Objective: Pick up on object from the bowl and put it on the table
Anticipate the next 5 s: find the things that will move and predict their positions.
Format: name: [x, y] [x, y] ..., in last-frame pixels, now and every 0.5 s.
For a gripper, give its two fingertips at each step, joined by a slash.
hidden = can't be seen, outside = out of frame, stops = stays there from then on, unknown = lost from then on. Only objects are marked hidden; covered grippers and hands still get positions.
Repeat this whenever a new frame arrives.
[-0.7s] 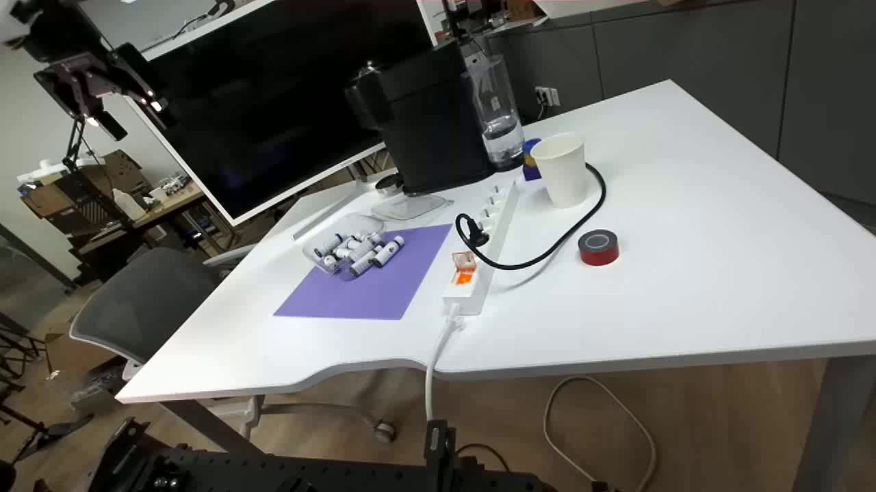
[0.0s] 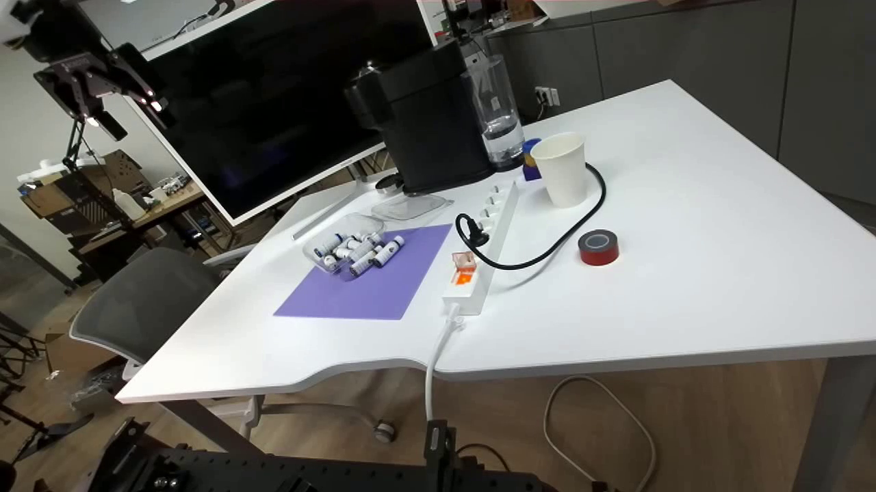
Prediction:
black two-finger robot gripper: [122, 137]/[168, 124] [174, 148]/[216, 141] [226, 159]/[264, 157] [272, 172]/[300, 178] [297, 183]/[320, 188] [317, 198]/[340, 200] [338, 218]/[363, 217] [342, 228]/[368, 225] [341, 235]/[365, 231] [343, 243]/[368, 240] [347, 243]/[367, 241]

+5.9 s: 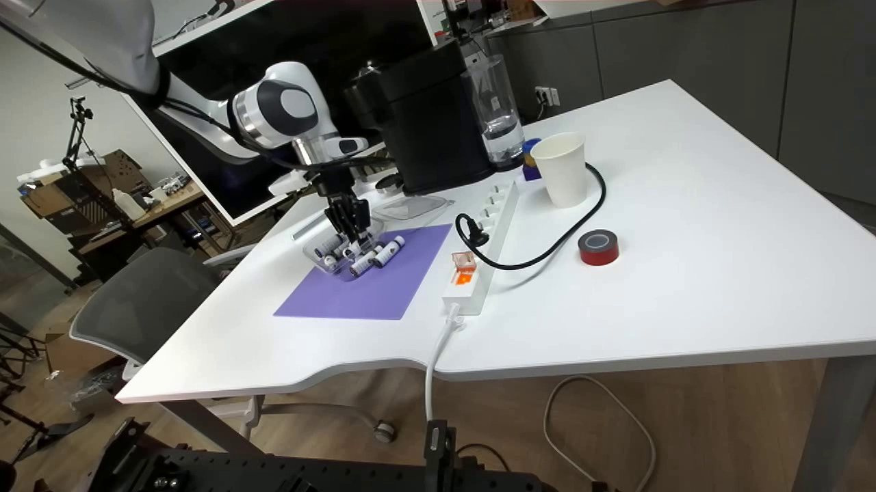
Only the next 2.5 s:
small white bottle with dark band: [360, 245] [367, 246] [374, 247] [384, 253] [398, 261] [411, 270]
black two-finger robot gripper: [355, 243]/[364, 242] [363, 247]/[370, 243] [372, 250]/[377, 244] [382, 256]/[386, 249] [394, 263]/[397, 256] [406, 270]/[409, 263]

